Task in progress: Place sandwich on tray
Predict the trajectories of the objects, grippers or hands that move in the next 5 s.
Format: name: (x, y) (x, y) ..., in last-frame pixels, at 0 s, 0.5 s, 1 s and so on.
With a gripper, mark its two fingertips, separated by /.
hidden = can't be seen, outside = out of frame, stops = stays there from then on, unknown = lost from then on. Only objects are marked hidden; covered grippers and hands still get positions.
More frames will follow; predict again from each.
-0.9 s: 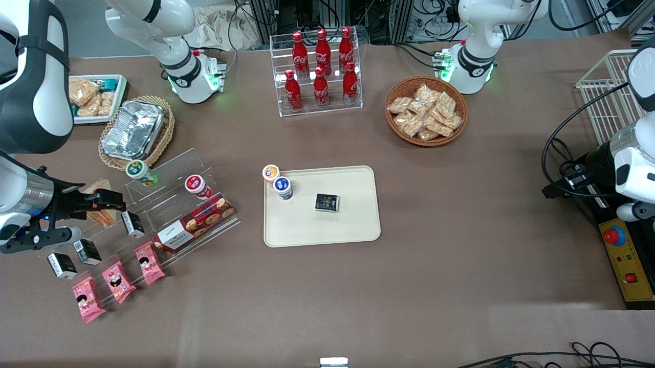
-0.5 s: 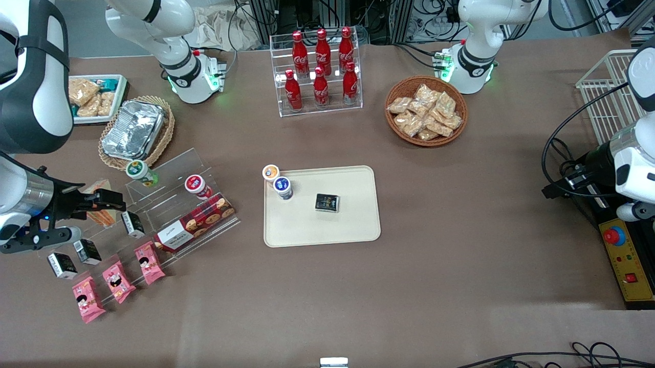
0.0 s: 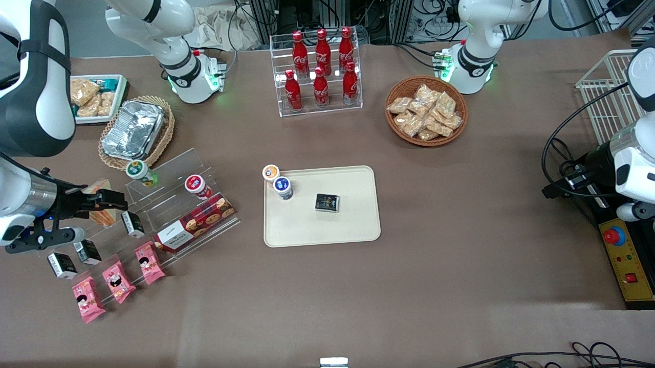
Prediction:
wrapped triangular sandwich: (97, 203) (97, 203) (97, 203) (97, 203) (97, 203) (98, 204) (83, 204) (149, 207) (248, 206) (309, 214) (315, 222)
gripper: (90, 214)/(125, 206) (66, 202)/(100, 189) (59, 208)/(90, 191) (66, 209)/(96, 193) (76, 208)/(104, 193) (86, 206)/(97, 200) (68, 206)/(80, 199) (133, 205)/(142, 196) (239, 204)/(242, 197) (302, 212)/(304, 206) (313, 221)/(314, 213)

